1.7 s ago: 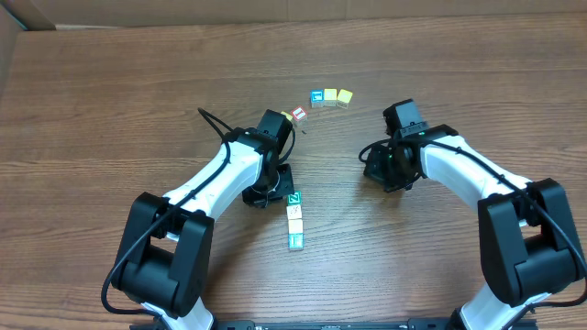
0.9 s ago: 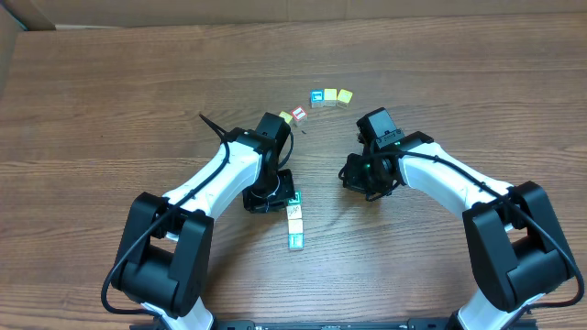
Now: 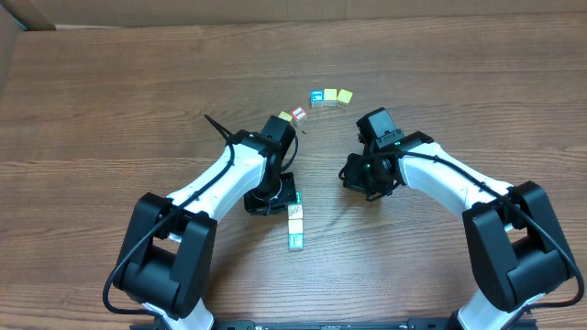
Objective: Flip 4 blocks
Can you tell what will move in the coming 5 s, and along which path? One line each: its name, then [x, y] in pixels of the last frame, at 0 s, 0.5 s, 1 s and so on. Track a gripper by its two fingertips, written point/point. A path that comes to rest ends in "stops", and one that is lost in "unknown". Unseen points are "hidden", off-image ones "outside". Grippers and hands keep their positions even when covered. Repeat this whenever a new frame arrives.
robot's left gripper: [279, 212]/[279, 212] [240, 203]/[247, 200] [215, 200]/[242, 190] [199, 149]/[241, 134] stops
robot's right gripper: [350, 185]/[350, 185] [348, 182]/[358, 185] [362, 174]/[392, 178] [350, 145]/[392, 148] [350, 145]/[392, 148] [350, 143]/[393, 146] [380, 102]/[431, 107] [461, 107]/[515, 116] [552, 167]/outside [519, 171]/[569, 171] [469, 174]/[522, 171]

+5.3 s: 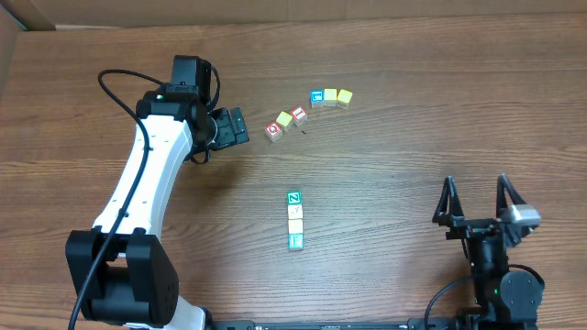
robot's left gripper: [198, 149]/[240, 134] [198, 149]/[240, 134] [198, 149]/[240, 134] [198, 149]/[240, 134] [198, 143]/[241, 129] [147, 137]/[202, 121] [129, 210]/[185, 200] [118, 191]/[175, 191] [154, 181]/[204, 179] [174, 196]/[220, 192] [179, 193]/[227, 195]
robot's right gripper: [447, 178]/[497, 177] [438, 186]/[490, 181] stops

